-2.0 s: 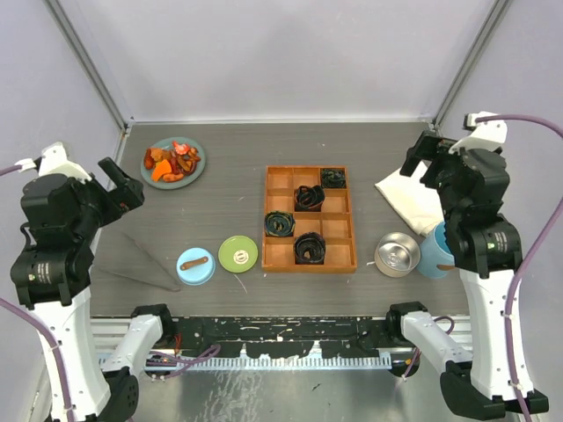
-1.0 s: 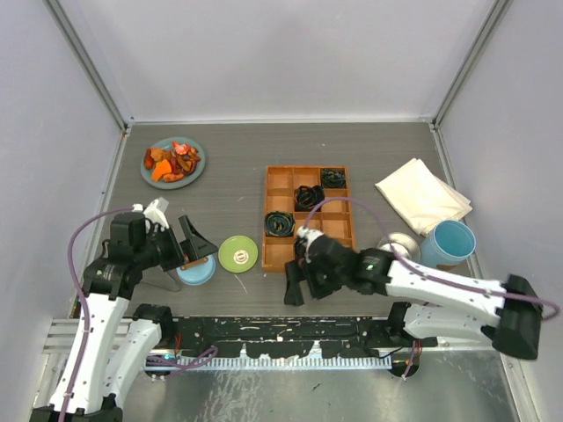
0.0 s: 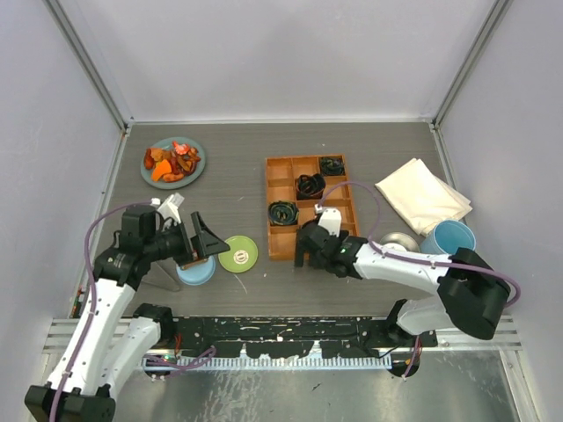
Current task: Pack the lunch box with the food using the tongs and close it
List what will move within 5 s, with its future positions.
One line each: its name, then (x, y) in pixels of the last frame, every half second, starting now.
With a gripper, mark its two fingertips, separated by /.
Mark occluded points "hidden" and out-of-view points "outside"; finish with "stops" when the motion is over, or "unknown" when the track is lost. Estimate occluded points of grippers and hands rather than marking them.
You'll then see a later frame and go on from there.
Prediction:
orange wooden compartment tray: (311, 207) (314, 193) (316, 181) (321, 179) (332, 175) stops
round steel tin: (397, 254) (397, 254) (397, 254) (397, 254) (397, 254) (397, 254) (395, 255) (384, 259) (347, 255) (313, 247) (304, 245)
robot's left gripper: (210, 254)/(228, 246) (246, 249)/(268, 245) (271, 225)/(294, 219) (292, 232)/(315, 225) (315, 226)/(337, 220) (285, 224)/(309, 224) (220, 230)/(248, 226) (181, 237)/(210, 227) (176, 242)/(205, 230) (176, 247)/(205, 236) (181, 249)/(209, 238)
robot's right gripper: (301, 255)/(331, 256) (331, 224)/(360, 230) (338, 200)/(367, 207) (350, 196)/(381, 205) (359, 202)/(391, 211) (363, 211)/(395, 221) (359, 239)/(389, 251) (341, 246)/(369, 257) (293, 240)/(320, 245) (264, 216)/(293, 216) (401, 197)/(432, 216)

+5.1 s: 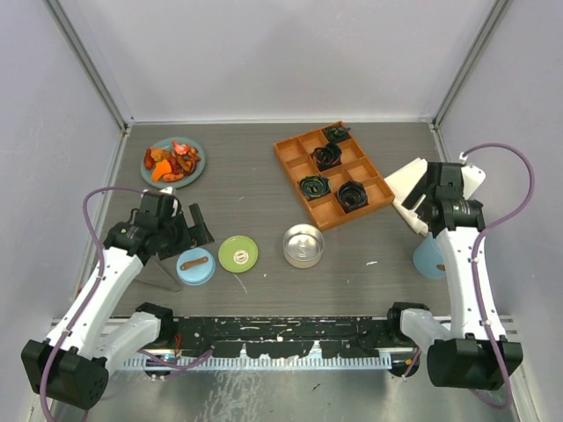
blue cylindrical lunch box: (444, 249) (437, 248) (411, 246) (368, 240) (352, 238) stops
robot's left gripper: (183, 250)/(211, 239) (184, 251)/(212, 241) (185, 251)/(213, 240) (175, 252)/(203, 238) (149, 265)/(177, 245) (129, 269)/(151, 244) (132, 191)/(154, 170) (132, 161)/(150, 142) (139, 153)/(154, 134) (143, 148)/(156, 129) (153, 148)/(165, 129)
robot's right gripper: (418, 206)/(448, 227) (402, 216)/(429, 235) (375, 219)/(399, 236) (326, 221)/(350, 233) (311, 215)/(336, 223) (337, 203)/(369, 208) (343, 206)/(376, 208) (336, 208)/(368, 211) (332, 209)/(364, 212) (327, 211)/(358, 214) (327, 211)/(358, 214)

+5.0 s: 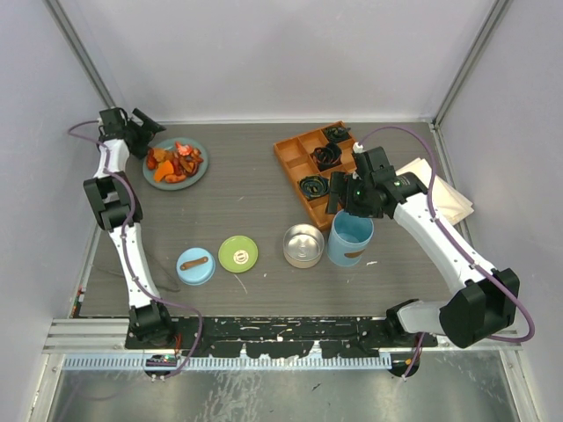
grey-blue plate of food: (176, 164) (203, 177) (209, 181) stops
metal tongs: (143, 267) (143, 267) (143, 267) (143, 267) (143, 267) (143, 267) (143, 267) (143, 267) (137, 262) (122, 252) (131, 235)
orange food piece: (164, 170) (189, 184) (194, 186) stops
robot's left gripper: (154, 148)/(165, 129) (184, 157)/(197, 140) (171, 144)/(188, 125) (137, 229)/(158, 205) (144, 283)/(159, 255) (150, 294)/(161, 266) (151, 292)/(164, 266) (150, 289)/(164, 264) (149, 283)/(158, 269) (137, 269)/(145, 255) (129, 245)/(139, 232)
robot's right gripper: (327, 211)/(358, 214) (329, 209)/(359, 213) (334, 208)/(365, 210) (336, 213)/(367, 212) (338, 217)/(369, 215) stops

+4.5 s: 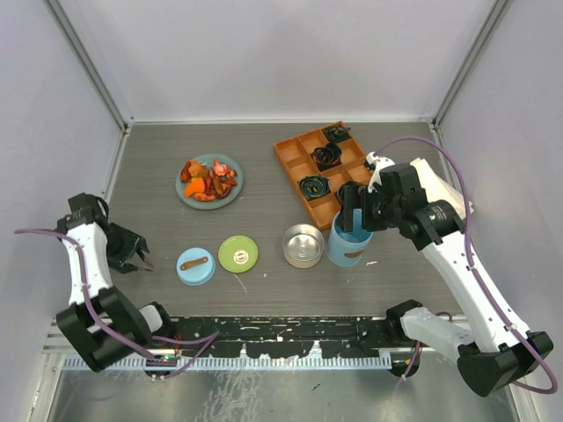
metal tongs: (121, 251) (131, 234) (140, 217) (147, 213) (155, 223) (158, 225) (158, 225) (157, 224) (156, 223) (162, 207) (170, 191)
robot's left gripper: (136, 268)/(145, 253) (130, 243)/(140, 231) (126, 237)/(141, 230) (140, 232)/(154, 228) (149, 248)/(164, 245) (147, 244)/(170, 238) (148, 244)/(171, 238) (149, 245)/(171, 238) (151, 243)/(165, 238) (139, 212)/(153, 206) (163, 204)/(177, 201)

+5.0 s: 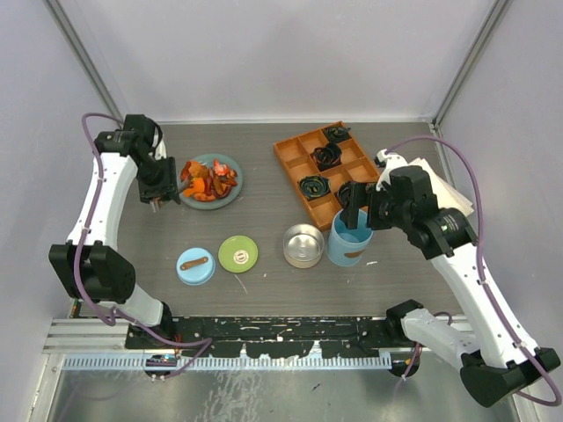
metal tongs: (170, 191) (172, 189) (175, 189) (177, 193) (179, 197) (179, 196) (179, 194) (179, 196) (179, 198) (179, 200) (180, 203)
robot's left gripper: (163, 204)/(177, 201) (167, 202)/(180, 200) (168, 199)/(182, 198) (170, 206)/(184, 206) (175, 210)/(184, 210) (178, 208)/(186, 207) (176, 208)/(184, 207) (168, 210)/(181, 209) (172, 212)/(185, 211) (173, 217)/(186, 216) (176, 217)/(185, 216)

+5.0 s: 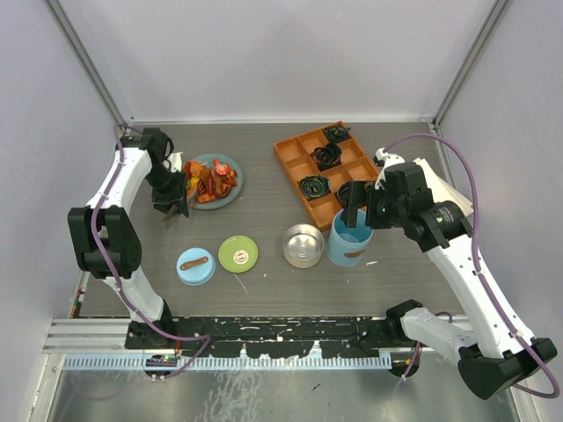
metal tongs: (180, 202) (175, 195) (170, 191) (168, 208) (168, 219) (172, 218) (176, 220) (179, 224) (183, 227) (177, 223) (201, 207)
orange food piece: (191, 193) (192, 199) (192, 206) (190, 214) (189, 219) (190, 219) (190, 220) (190, 222) (191, 224) (191, 226) (222, 205)
robot's left gripper: (176, 216)/(185, 215) (173, 208)/(183, 207) (170, 201)/(177, 200) (166, 216)/(175, 213) (167, 231)/(179, 225) (171, 232)/(182, 225) (176, 235)/(187, 228) (181, 240)/(189, 236) (184, 246)/(191, 243) (178, 235)/(185, 232) (187, 218)/(194, 216)

